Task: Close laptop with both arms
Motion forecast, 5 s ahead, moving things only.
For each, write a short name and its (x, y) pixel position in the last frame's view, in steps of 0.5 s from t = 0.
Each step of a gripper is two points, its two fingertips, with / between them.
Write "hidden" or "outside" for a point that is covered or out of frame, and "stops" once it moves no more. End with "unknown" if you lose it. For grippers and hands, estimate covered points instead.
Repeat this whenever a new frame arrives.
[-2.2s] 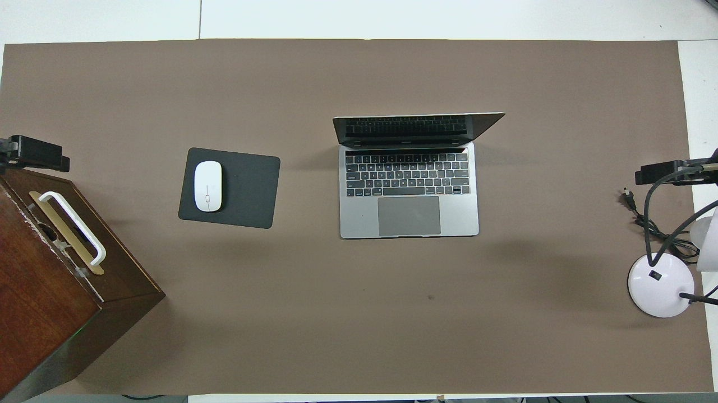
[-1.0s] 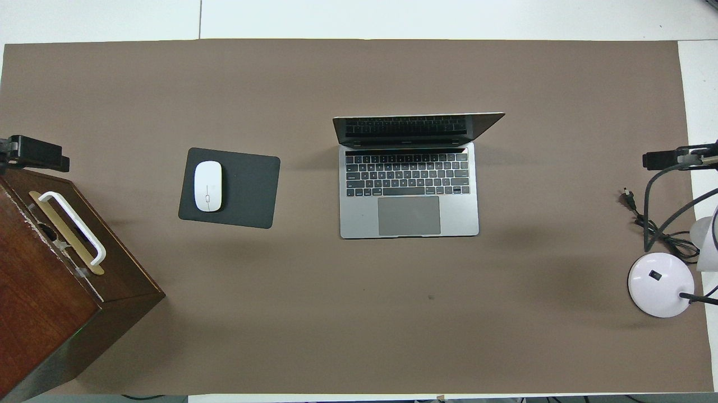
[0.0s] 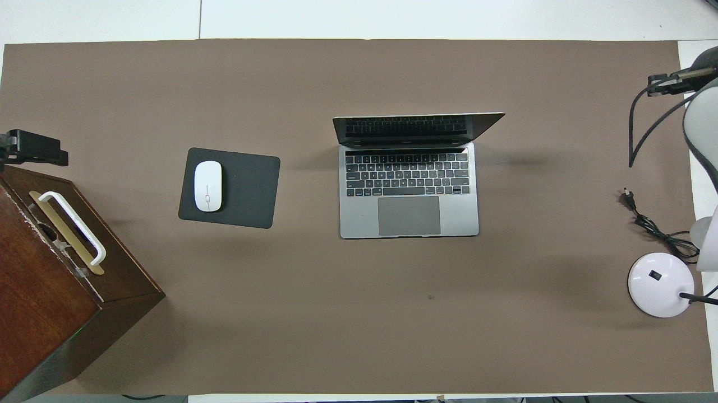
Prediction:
robot's left gripper: (59, 157)/outside (63, 160)/(8, 165) (46, 164)/(41, 165) (86, 169)/(85, 169) (166, 177)/(165, 178) (250, 191)/(250, 191) (303, 212)/(303, 212) (336, 216)/(336, 216) (340, 214)/(340, 213) (351, 214)/(351, 214) (359, 216)/(359, 216)
robot's right gripper: (653, 89)/(652, 89) (598, 65)/(598, 65) (512, 78)/(511, 78) (481, 86)/(481, 86) (467, 88)/(467, 88) (463, 81)/(463, 81) (460, 76)/(460, 76) (449, 75)/(449, 75) (445, 77)/(444, 77) (432, 85)/(432, 85) (431, 92)/(431, 92)

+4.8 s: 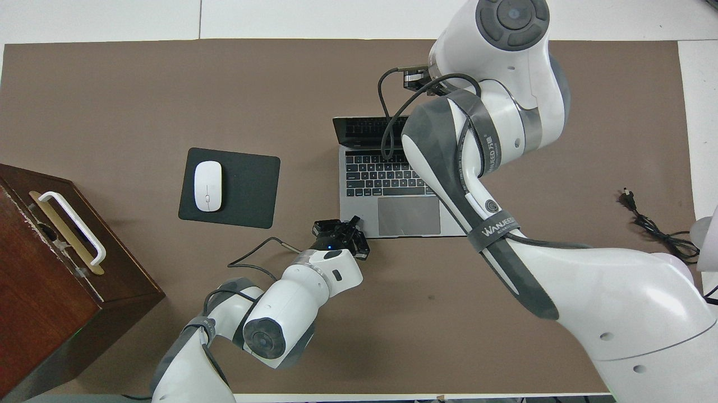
robot's right gripper: (431, 91)/(431, 91) (431, 94)/(431, 94) (432, 98)/(431, 98) (432, 101)/(432, 101) (432, 103)/(431, 103) (434, 116)/(433, 116) (442, 140)/(441, 140) (438, 160)/(438, 160) (435, 166)/(435, 166) stops

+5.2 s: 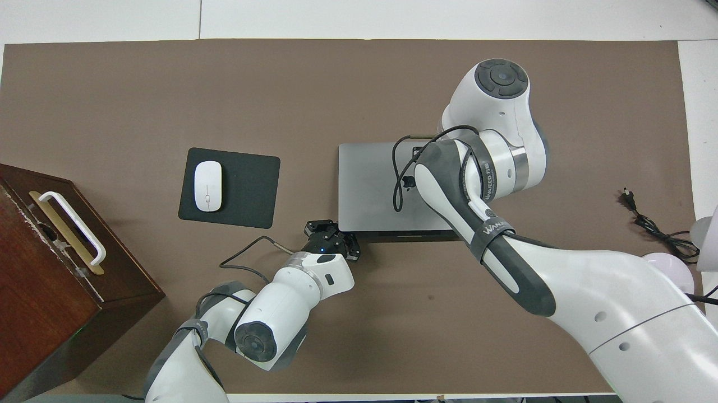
robot's left gripper: (350, 218)/(349, 218) (350, 218)/(349, 218) (350, 218)/(349, 218) (349, 218)/(349, 217) (346, 216)/(346, 216) (342, 220)/(342, 220) (336, 239)/(336, 239) (305, 260)/(305, 260) (251, 250)/(251, 250) (162, 228)/(156, 227) (102, 219)/(50, 220)
robot's right gripper: (435, 172)/(435, 172) (435, 172)/(435, 172) (456, 156)/(455, 155) (562, 128)/(561, 128) (715, 132)/(666, 135) outside/(689, 156) (712, 164)/(654, 168) (684, 160)/(627, 169) stops

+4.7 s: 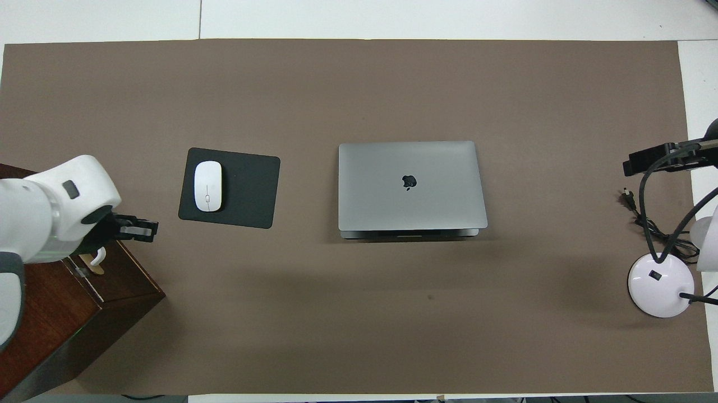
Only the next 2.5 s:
robot's left gripper: (131, 221)/(104, 219) (77, 214)/(22, 218) (41, 178)/outside (63, 164)/(4, 169) stops

